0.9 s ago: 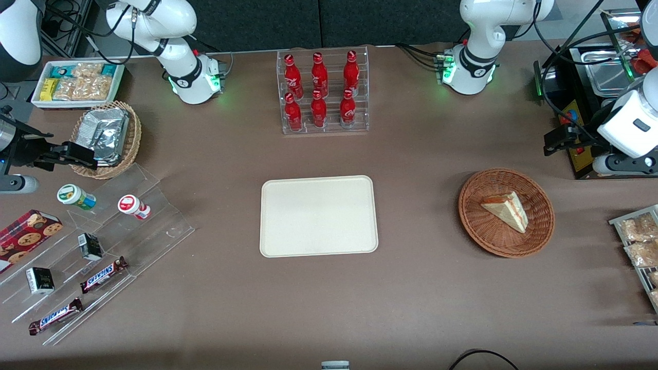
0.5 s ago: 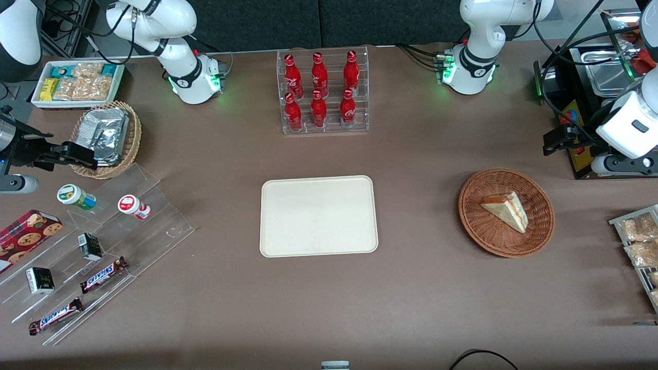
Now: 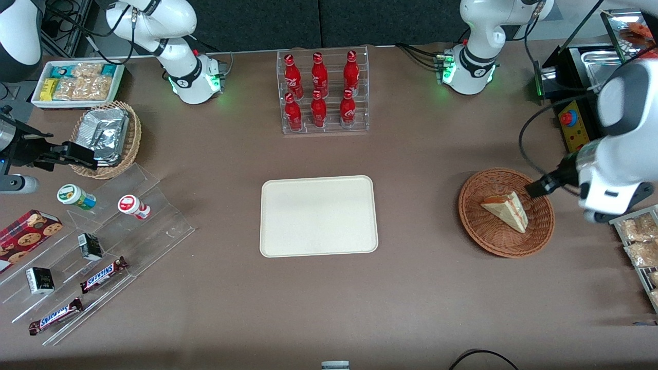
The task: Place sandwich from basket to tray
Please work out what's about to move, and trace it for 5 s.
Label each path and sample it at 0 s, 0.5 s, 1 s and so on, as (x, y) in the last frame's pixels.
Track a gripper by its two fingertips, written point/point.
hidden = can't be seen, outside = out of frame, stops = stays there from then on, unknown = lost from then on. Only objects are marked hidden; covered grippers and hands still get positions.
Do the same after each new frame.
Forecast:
triangular sandwich: (507, 211) (507, 211) (507, 211) (507, 211) (498, 210) (431, 207) (363, 204) (346, 206) (336, 209) (326, 212) (325, 210)
gripper: (529, 188)/(559, 169) (514, 210)/(537, 188) (509, 217)/(528, 195) (500, 218)/(513, 201) (505, 208)/(512, 201) (433, 184)/(439, 181) (352, 183)/(358, 181) (327, 190)/(333, 190) (326, 202)/(331, 202) (319, 204)/(332, 204) (348, 193)/(381, 190)

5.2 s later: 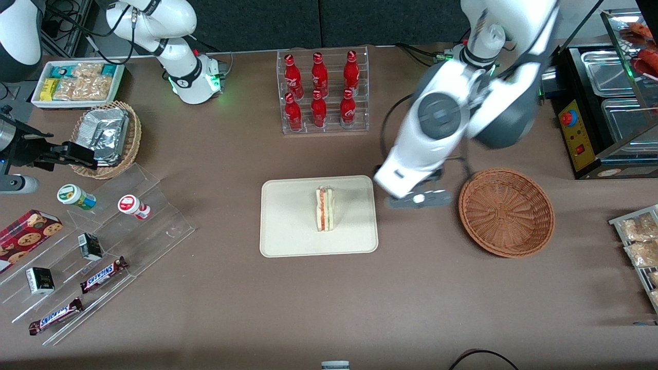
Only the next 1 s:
gripper: (384, 184)/(419, 182) (464, 158)/(502, 159) (529, 144)/(568, 146)

